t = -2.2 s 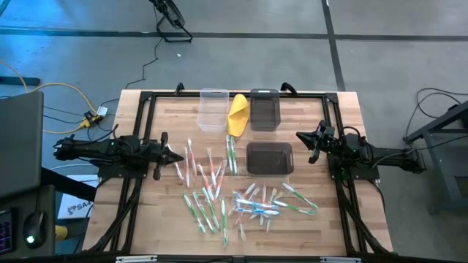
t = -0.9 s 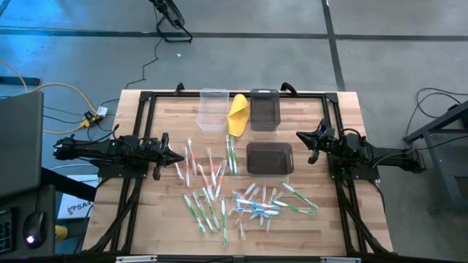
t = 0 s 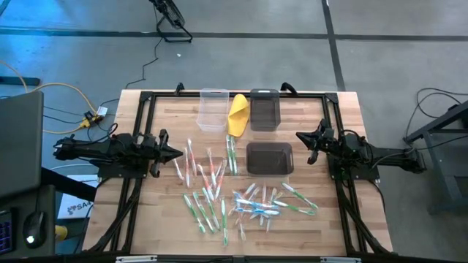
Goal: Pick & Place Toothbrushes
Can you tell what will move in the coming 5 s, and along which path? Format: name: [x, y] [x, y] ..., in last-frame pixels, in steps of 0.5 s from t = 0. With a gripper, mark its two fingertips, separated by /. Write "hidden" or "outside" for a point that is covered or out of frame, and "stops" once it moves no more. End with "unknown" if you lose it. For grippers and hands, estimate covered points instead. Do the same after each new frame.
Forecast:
robot's left gripper: [183, 153]/[183, 153] [183, 142]/[183, 142] [191, 141]/[191, 141] [199, 145]/[199, 145] [205, 153]/[205, 153] [206, 155]/[207, 156] [204, 157]/[214, 160] [207, 154]/[218, 157] [205, 157]/[216, 160] [206, 158]/[215, 160] [209, 158]/[212, 159]

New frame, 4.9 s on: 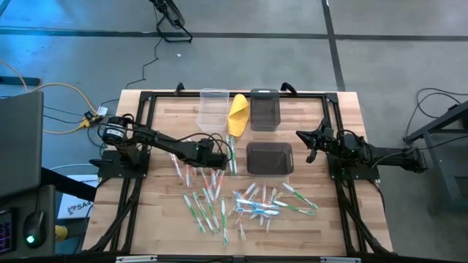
wrapped red toothbrush: [211, 168] [212, 168] [212, 168] [212, 158] [212, 144] [211, 129] [210, 110] [212, 102] [214, 101] [214, 106] [214, 111]
robot's left gripper: [209, 158]/[213, 159] [211, 158]/[211, 158] [211, 158]/[211, 158] [216, 153]/[216, 153] [224, 143]/[224, 143] [225, 124]/[225, 124] [217, 97]/[217, 97] [216, 84]/[216, 84] [219, 94]/[219, 94] [217, 98]/[217, 98] [217, 99]/[218, 99]

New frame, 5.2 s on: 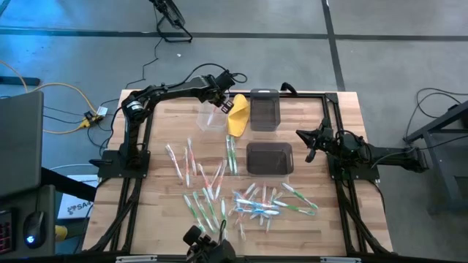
robot's left gripper: [217, 98]/[219, 100] [216, 98]/[218, 100] [215, 99]/[217, 102] [215, 103]/[218, 106] [223, 105]/[223, 105] [218, 113]/[218, 113] [206, 123]/[206, 123] [190, 133]/[190, 133] [170, 144]/[170, 144] [167, 154]/[167, 154] [162, 154]/[169, 155]

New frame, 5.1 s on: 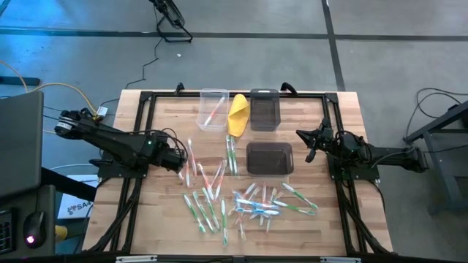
wrapped red toothbrush: [175, 162] [175, 162] [175, 162] [175, 162] [175, 162] [175, 162] [175, 163] [175, 162] [180, 150] [184, 137] [193, 117]
robot's left gripper: [161, 154]/[169, 155] [164, 159]/[171, 160] [168, 163]/[175, 163] [169, 159]/[176, 159] [169, 158]/[176, 158] [170, 159]/[177, 158] [173, 159]/[176, 159] [174, 158]/[175, 158] [174, 147]/[174, 147] [181, 136]/[181, 136] [197, 113]/[197, 114]

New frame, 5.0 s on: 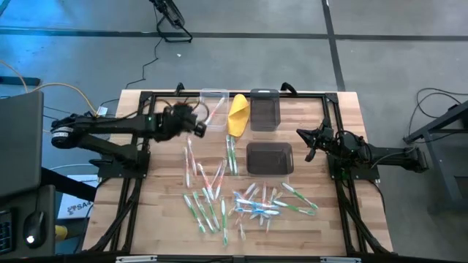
wrapped red toothbrush: [193, 117] [202, 98] [208, 92] [213, 95] [213, 100] [210, 104] [213, 109] stops
robot's left gripper: [197, 113]/[197, 114] [202, 93]/[203, 93] [213, 88]/[214, 88] [217, 93]/[217, 94] [214, 100]/[215, 100] [212, 101]/[214, 103] [211, 100]/[215, 104] [210, 100]/[213, 101] [213, 118]/[215, 119] [221, 132]/[223, 134] [225, 137]/[228, 138]

